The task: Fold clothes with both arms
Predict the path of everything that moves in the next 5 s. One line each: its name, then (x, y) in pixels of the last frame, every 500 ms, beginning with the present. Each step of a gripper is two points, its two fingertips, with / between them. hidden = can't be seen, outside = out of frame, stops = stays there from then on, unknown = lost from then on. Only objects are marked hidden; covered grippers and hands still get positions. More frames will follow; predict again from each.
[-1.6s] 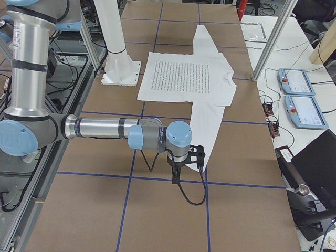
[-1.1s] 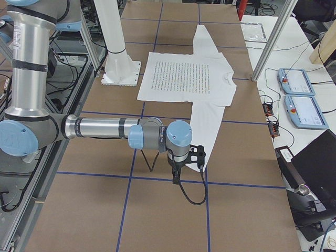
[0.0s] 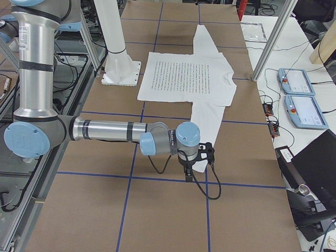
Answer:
robot's right gripper: (186, 160)/(188, 178) (189, 158)/(191, 175) (196, 159)/(199, 175) (195, 159)/(199, 174) (196, 159)/(200, 174) (196, 160)/(200, 174) (197, 164)/(199, 173) (199, 167)/(199, 168) (205, 156)/(205, 157) (212, 121)/(212, 121) (210, 83)/(210, 84)

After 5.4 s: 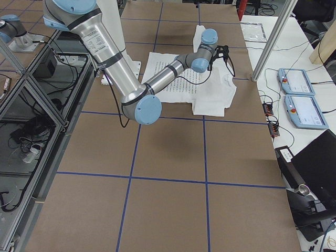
robot's left gripper: (200, 4)/(197, 9) (200, 4)/(197, 9) (200, 4)/(197, 9) (200, 4)/(197, 9) (200, 4)/(197, 9) (201, 4)/(197, 9) (202, 4)/(199, 9) (203, 5)/(200, 10) (201, 15)/(200, 20) (199, 22)/(200, 26) (198, 23)/(200, 27)
robot's right gripper: (210, 67)/(210, 68) (209, 50)/(209, 50) (203, 48)/(203, 48) (200, 46)/(200, 47) (196, 49)/(196, 49) (201, 49)/(201, 50) (204, 44)/(204, 50) (203, 43)/(203, 52) (203, 46)/(202, 55) (202, 65)/(203, 74) (202, 81)/(205, 91)

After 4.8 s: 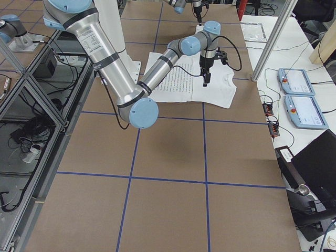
robot's left gripper: (198, 22)/(200, 27) (198, 24)/(199, 28) (198, 26)/(199, 30) (199, 28)/(199, 29) (200, 27)/(200, 28) (205, 26)/(205, 26) (209, 33)/(209, 33) (208, 40)/(208, 40) (199, 49)/(199, 49) (198, 62)/(199, 62) (187, 74)/(187, 74)
robot's right gripper: (202, 76)/(204, 86) (202, 85)/(206, 95) (202, 85)/(206, 96) (202, 85)/(206, 96) (201, 87)/(205, 98) (194, 101)/(198, 112) (188, 116)/(191, 129) (186, 121)/(189, 135) (186, 122)/(189, 136) stops

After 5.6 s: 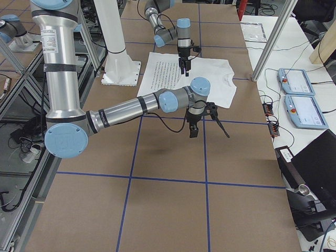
robot's left gripper: (182, 74)/(187, 76) (179, 63)/(182, 66) (173, 43)/(174, 46) (170, 36)/(169, 40) stops
robot's right gripper: (189, 122)/(191, 136) (190, 112)/(190, 126) (179, 98)/(177, 110) (159, 89)/(156, 100) (144, 89)/(141, 99) (141, 93)/(138, 102) (141, 93)/(138, 100) (141, 94)/(138, 101) (141, 94)/(139, 101) stops

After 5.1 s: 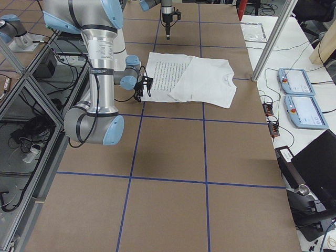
robot's left gripper: (169, 36)/(168, 40) (168, 36)/(168, 40) (168, 36)/(168, 40) (168, 36)/(168, 40) (168, 36)/(168, 40) (168, 37)/(168, 41) (158, 43)/(159, 47) (151, 50)/(152, 55) (151, 51)/(152, 56) stops
robot's right gripper: (142, 96)/(140, 102) (141, 95)/(140, 98) (142, 95)/(141, 98) (142, 97)/(141, 100) (142, 97)/(141, 99) (142, 96)/(142, 96) (144, 92)/(144, 92) stops

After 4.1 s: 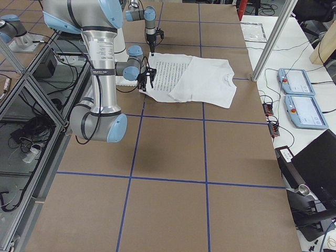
white long-sleeve printed shirt: (190, 79) (190, 79) (190, 78) (190, 78) (185, 76) (180, 74) (180, 72) (185, 72) (189, 71) (191, 72) (192, 73)
robot's left gripper: (151, 51)/(152, 56) (152, 52)/(152, 57) (152, 54)/(152, 56) (151, 54)/(151, 55) (150, 47)/(150, 48) (143, 39)/(143, 39) (133, 33)/(133, 33) (149, 30)/(149, 30) (172, 29)/(173, 30) (189, 33)/(189, 33) (198, 41)/(198, 41)
robot's right gripper: (145, 91)/(145, 91) (145, 91)/(145, 91) (146, 91)/(146, 91) (147, 91)/(147, 91) (148, 85)/(148, 85) (142, 78)/(142, 78) (138, 73)/(138, 73) (155, 74)/(155, 75) (184, 71)/(184, 72) (203, 75)/(203, 75) (208, 81)/(208, 82)

